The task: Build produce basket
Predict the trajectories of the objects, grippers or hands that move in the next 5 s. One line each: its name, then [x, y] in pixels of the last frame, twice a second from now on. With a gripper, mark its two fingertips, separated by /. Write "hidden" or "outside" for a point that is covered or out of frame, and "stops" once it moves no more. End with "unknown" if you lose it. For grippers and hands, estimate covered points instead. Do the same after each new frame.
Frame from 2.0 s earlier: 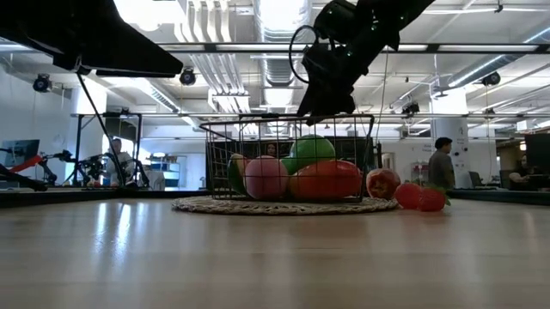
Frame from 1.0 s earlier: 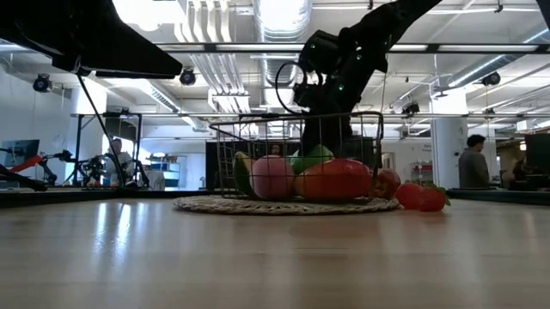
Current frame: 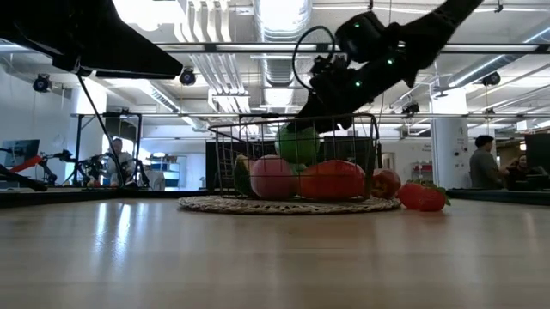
green apple: [297, 143] [306, 139] [311, 126] [317, 119] [329, 133] [341, 147] [342, 151] [338, 165] [336, 174] stops
red-orange mango: [332, 180] [333, 180] [333, 180] [333, 180] [333, 181] [333, 181] [331, 180] [310, 174] [297, 170] stops
pink peach: [272, 177] [273, 178] [273, 178] [273, 178] [273, 178] [273, 178] [273, 178] [264, 176] stops
watermelon slice: [247, 176] [247, 176] [247, 176] [247, 176] [247, 176] [247, 176] [246, 175] [238, 173] [233, 174] stops
robot's left gripper: [176, 74]/[182, 70] [247, 57]/[257, 52] [286, 87]/[290, 80] [297, 101]/[299, 98] [291, 116]/[291, 115] [290, 120]/[290, 120] [296, 117]/[296, 117] [295, 146]/[295, 146] [295, 139]/[295, 139] [263, 88]/[263, 87] [208, 78]/[208, 76]
robot's right gripper: [288, 127]/[298, 134] [300, 120]/[309, 127] [313, 91]/[315, 101] [314, 95]/[315, 104] [314, 86]/[314, 97] [314, 123]/[319, 132] [332, 116]/[337, 127] [328, 137]/[332, 148] [326, 130]/[331, 134] [330, 103]/[337, 104] [410, 82]/[413, 91]

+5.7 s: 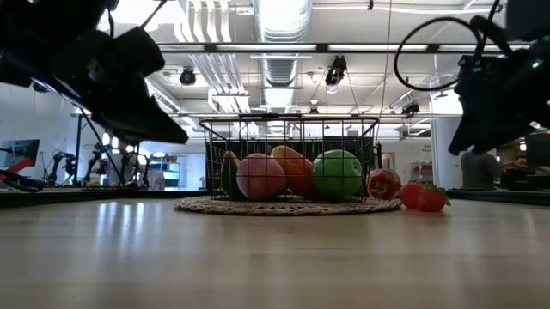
red-orange pomegranate: [383, 185] [383, 185] [383, 185] [383, 185] [386, 185] [391, 185] [395, 185] [389, 161] [382, 138] [364, 125] [329, 128]
robot's left gripper: [186, 137]/[185, 135] [200, 140]/[199, 138] [199, 140]/[198, 138] [195, 147]/[194, 146] stops
robot's right gripper: [457, 148]/[477, 150] [402, 134]/[421, 143] [377, 153]/[403, 162] [365, 173]/[395, 179] [369, 176]/[400, 181] [374, 171]/[406, 176] [381, 184]/[414, 187] [392, 192]/[414, 192] [386, 167]/[406, 169] [349, 101]/[364, 113] [311, 117]/[326, 129]

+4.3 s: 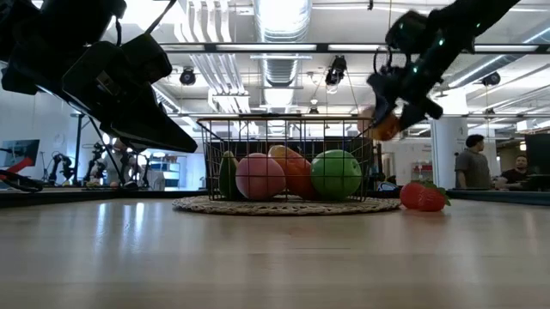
red-orange pomegranate: [378, 124] [343, 127] [315, 132] [318, 146] [317, 152] [309, 155] stops
robot's right gripper: [371, 129]/[388, 136] [320, 95]/[333, 110] [312, 138]/[328, 145] [317, 150]/[336, 152] [330, 120]/[349, 125] [370, 61]/[381, 74] outside outside outside outside [448, 87]/[425, 102]

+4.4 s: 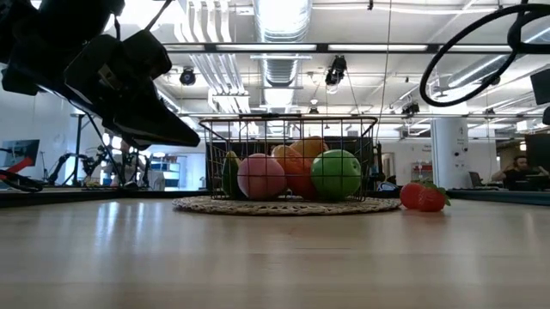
dark green avocado: hidden hidden hidden [306, 122] [297, 138] [295, 150] [296, 165] stops
robot's left gripper: [197, 141]/[197, 139] [198, 140]/[197, 138] [197, 141]/[197, 139] [197, 141]/[196, 139] [197, 141]/[197, 139] [198, 139]/[198, 137] [200, 137]/[199, 134] [200, 136]/[199, 134] [200, 135]/[200, 133] [204, 128]/[203, 126] [208, 119]/[207, 116]
robot's right gripper: outside [520, 119]/[483, 132] [303, 62]/[313, 71] [293, 114]/[304, 127] [287, 143]/[298, 152] [281, 139]/[290, 148] [280, 139]/[293, 151] [313, 89]/[324, 97] [431, 97]/[427, 113] [491, 181]/[479, 176] [457, 196]/[447, 191]

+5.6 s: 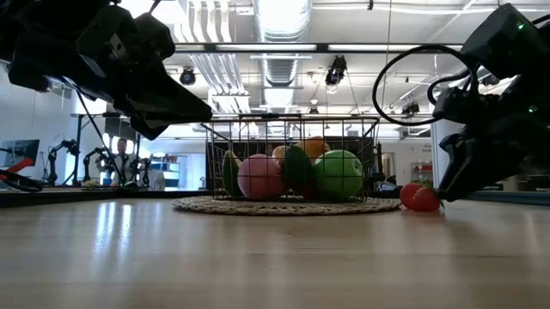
red strawberry: [422, 195] [413, 184] [370, 128] [333, 86] hidden hidden hidden hidden hidden hidden hidden
red strawberry: [413, 196] [413, 196] [413, 196] [413, 196] [413, 196] [413, 196] [413, 196] [413, 196] [414, 196] [398, 183] [354, 151]
robot's right gripper: [450, 193]/[443, 192] [443, 189]/[443, 189] [387, 94]/[387, 94] [341, 103]/[341, 103] [322, 148]/[322, 148] [321, 133]/[323, 135] [367, 95]/[368, 100] [442, 172]/[443, 172] [425, 175]/[425, 175] [431, 186]/[431, 186] [403, 125]/[403, 125]

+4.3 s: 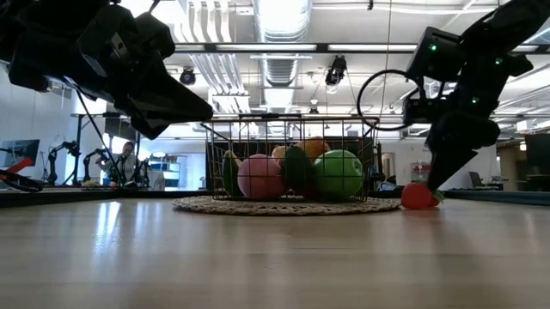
red strawberry: [415, 196] [372, 164] [328, 132] [284, 100] [253, 146] [255, 151] [254, 153] [255, 155] [256, 158] stops
robot's right gripper: [430, 186]/[430, 186] [412, 151]/[412, 151] [372, 102]/[372, 102] [280, 78]/[280, 78] [248, 125]/[248, 125] [247, 131]/[247, 131] [247, 132]/[247, 132] [251, 142]/[251, 143] [256, 115]/[262, 117] [309, 78]/[311, 82] [416, 119]/[417, 124]

